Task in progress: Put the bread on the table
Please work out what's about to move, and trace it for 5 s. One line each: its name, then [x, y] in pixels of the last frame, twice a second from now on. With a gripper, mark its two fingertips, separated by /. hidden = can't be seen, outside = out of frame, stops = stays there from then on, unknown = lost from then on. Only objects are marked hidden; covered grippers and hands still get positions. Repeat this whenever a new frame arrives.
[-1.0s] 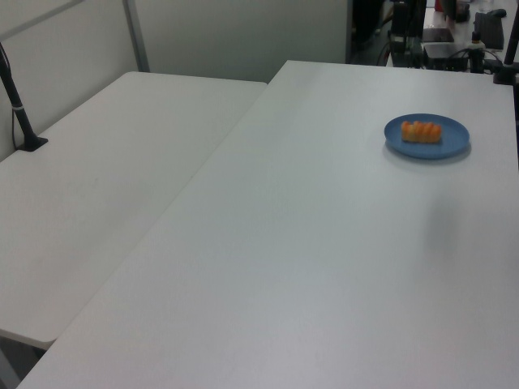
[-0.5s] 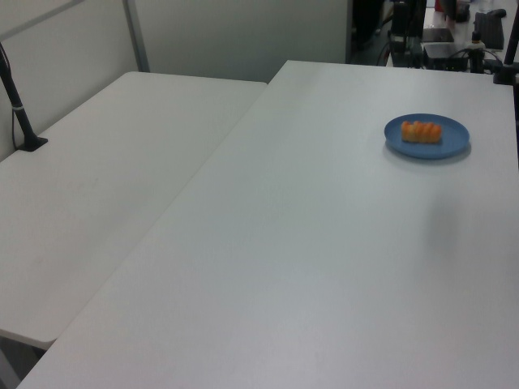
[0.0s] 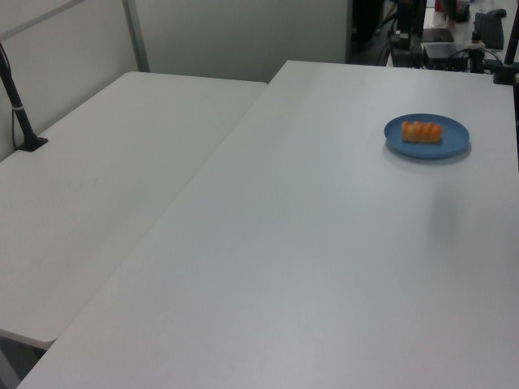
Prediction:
orange bread: [422, 132] [422, 132] [422, 132] [422, 132] [422, 132] [422, 132] [422, 131] [421, 130] [422, 100] [413, 81] [399, 109]
gripper: [413, 34]/[404, 49] [434, 17]/[427, 32] [439, 33]/[433, 47] [431, 79]/[425, 95] [426, 106]/[423, 123] [425, 115]/[422, 132] [425, 124]/[422, 137] [423, 129]/[422, 136] [425, 102]/[424, 108] [419, 76]/[417, 82] [400, 106]/[397, 113]

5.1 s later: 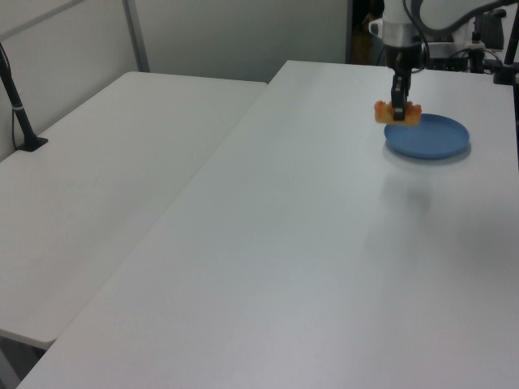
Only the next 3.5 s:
orange bread: [397, 113] [420, 155] [421, 180] [413, 203] [413, 207] stops
gripper: [401, 112]/[399, 119] [423, 152]/[421, 161] [424, 178]/[422, 187] [417, 199]/[414, 211] [417, 195]/[411, 215] [408, 164]/[400, 187] [404, 101]/[394, 121] [414, 51]/[404, 68]

